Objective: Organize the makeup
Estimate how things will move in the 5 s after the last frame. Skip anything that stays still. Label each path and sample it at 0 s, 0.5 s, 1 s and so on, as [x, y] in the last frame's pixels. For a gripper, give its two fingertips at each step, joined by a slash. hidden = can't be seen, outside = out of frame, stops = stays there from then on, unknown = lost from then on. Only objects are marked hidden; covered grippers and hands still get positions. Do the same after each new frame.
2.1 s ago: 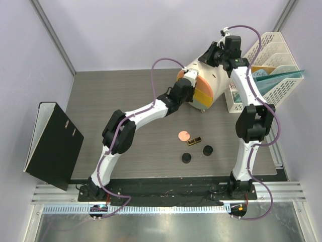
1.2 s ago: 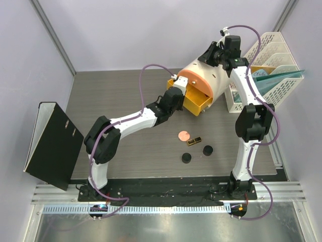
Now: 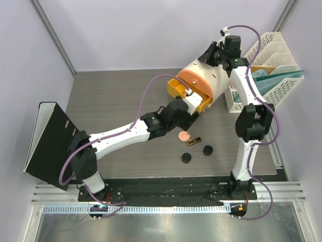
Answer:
black round jar: [186, 158] [186, 158] hidden hidden hidden hidden hidden hidden hidden [190, 92] [190, 92]
robot's left gripper: [180, 111]/[191, 120] [180, 145]/[185, 155] [186, 153]/[190, 164] [187, 160]/[188, 164] [185, 150]/[186, 157] [186, 110]/[191, 116] [190, 83]/[196, 88] [185, 83]/[191, 87] [179, 81]/[191, 88] [190, 91]/[203, 106] [209, 128]/[213, 146]

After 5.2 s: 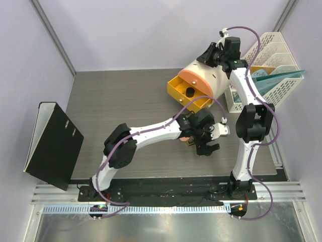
black round jar: [208, 150] hidden hidden hidden hidden hidden hidden hidden [195, 101] stops
robot's left gripper: [206, 139]/[209, 155] [209, 144]/[212, 160] [209, 148]/[212, 160] [208, 151]/[210, 157] [208, 127]/[211, 134] [194, 82]/[200, 87] [191, 88]/[202, 95] [180, 93]/[194, 101] [176, 126]/[183, 131] [184, 133]/[190, 139] [183, 134]/[188, 138]

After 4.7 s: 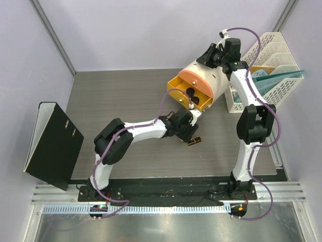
black round jar: [195, 101] [195, 101] hidden hidden hidden [195, 101] [195, 101] [200, 96] hidden hidden hidden
robot's left gripper: [184, 134]/[190, 139] [185, 136]/[185, 136] [178, 127]/[178, 127] [194, 88]/[194, 88] [189, 87]/[203, 96] [178, 95]/[179, 95] [175, 105]/[175, 105] [191, 95]/[191, 95] [197, 95]/[197, 95] [197, 96]/[197, 96] [200, 94]/[200, 94]

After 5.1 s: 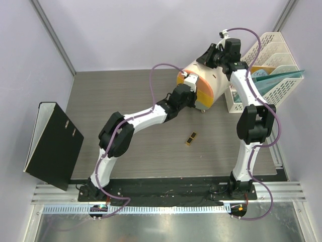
robot's left gripper: [196, 97]/[196, 97] [174, 95]/[186, 94] [177, 100]/[190, 101] [182, 101]/[192, 102] [188, 100]/[194, 101] [190, 103]/[192, 103] [187, 104]/[190, 104] [183, 103]/[184, 104] [184, 101]/[192, 101] [187, 102]/[192, 103] [186, 103]/[190, 103]

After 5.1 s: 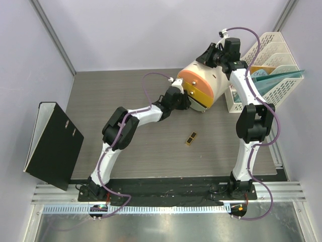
black and gold lipstick: [191, 139] [191, 139] [191, 139] [191, 139] [191, 139] hidden [196, 142] hidden hidden hidden [190, 102]
robot's left gripper: [186, 102]/[190, 103] [187, 102]/[189, 102] [181, 108]/[183, 108] [175, 106]/[188, 110] [191, 122]/[201, 134] [187, 139]/[195, 148] [190, 143]/[191, 144] [195, 112]/[196, 114] [187, 100]/[189, 102] [187, 99]/[197, 108] [182, 104]/[187, 107]

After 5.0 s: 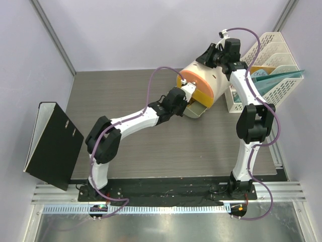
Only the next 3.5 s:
grey-green drawer: [187, 103] [187, 103] [191, 101] [195, 99] stops
robot's left gripper: [182, 107]/[183, 107] [181, 114]/[181, 114] [189, 108]/[189, 108] [195, 100]/[195, 100] [193, 95]/[193, 95] [192, 94]/[192, 94] [177, 78]/[181, 78] [146, 113]/[163, 115]
robot's right gripper: [197, 61]/[198, 61] [197, 61]/[198, 61] [197, 61]/[199, 61] [198, 60]/[199, 61] [198, 60]/[199, 61] [198, 60]/[199, 61] [201, 61]/[202, 62] [195, 91]/[201, 92]

